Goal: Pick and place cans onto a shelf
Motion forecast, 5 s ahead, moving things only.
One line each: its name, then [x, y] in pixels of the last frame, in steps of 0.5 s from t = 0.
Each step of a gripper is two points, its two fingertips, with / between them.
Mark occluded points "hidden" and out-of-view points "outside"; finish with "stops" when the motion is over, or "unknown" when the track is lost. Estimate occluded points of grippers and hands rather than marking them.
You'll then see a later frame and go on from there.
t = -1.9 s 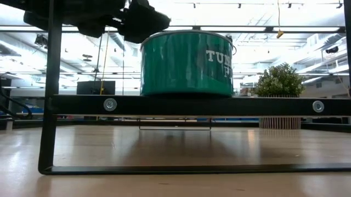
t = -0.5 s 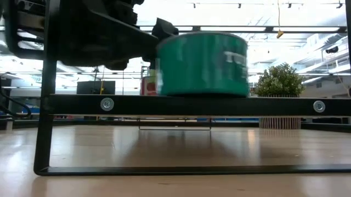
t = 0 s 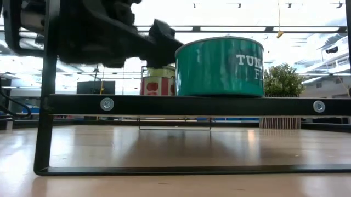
green tuna can: [219, 68] [219, 68] [219, 68] [219, 68] [219, 69] [217, 71] [212, 75] [207, 80] [208, 81] [210, 81] [211, 82]
robot's left gripper: [196, 57]/[159, 51] [174, 38]/[137, 21] [173, 26]/outside [173, 27]/outside [172, 31]/[139, 1] [172, 32]/[139, 3] [164, 57]/[130, 36] [172, 76]/[141, 57] [187, 74]/[170, 61] [189, 66]/[173, 65] [189, 36]/[179, 39]
robot's right gripper: outside outside outside outside outside outside/[48, 33] outside outside outside stops

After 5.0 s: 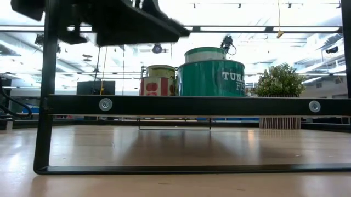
green tuna can: [211, 82] [211, 82] [214, 80] [215, 78] [215, 78] [226, 78] [236, 78] [239, 78] stops
black metal shelf: [197, 106] [197, 106] [200, 105] [202, 104] stops
robot's left gripper: [189, 36]/[179, 39] outside/[190, 14] outside/[212, 20] outside/[234, 16] outside/[245, 31] outside/[264, 28] outside outside outside outside [109, 24]/[99, 7]

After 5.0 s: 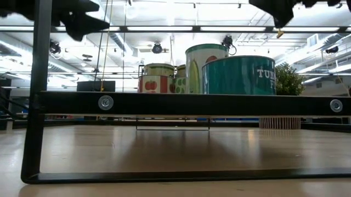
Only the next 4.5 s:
robot's left gripper: [109, 24]/[99, 7] [108, 40]/[107, 34] [96, 28]/[96, 27] [89, 23]/[89, 23] [90, 26]/[89, 25] stops
robot's right gripper: outside [263, 3]/[254, 24] [264, 12]/[260, 28] [270, 10]/[268, 27] [267, 36]/[270, 51] stops

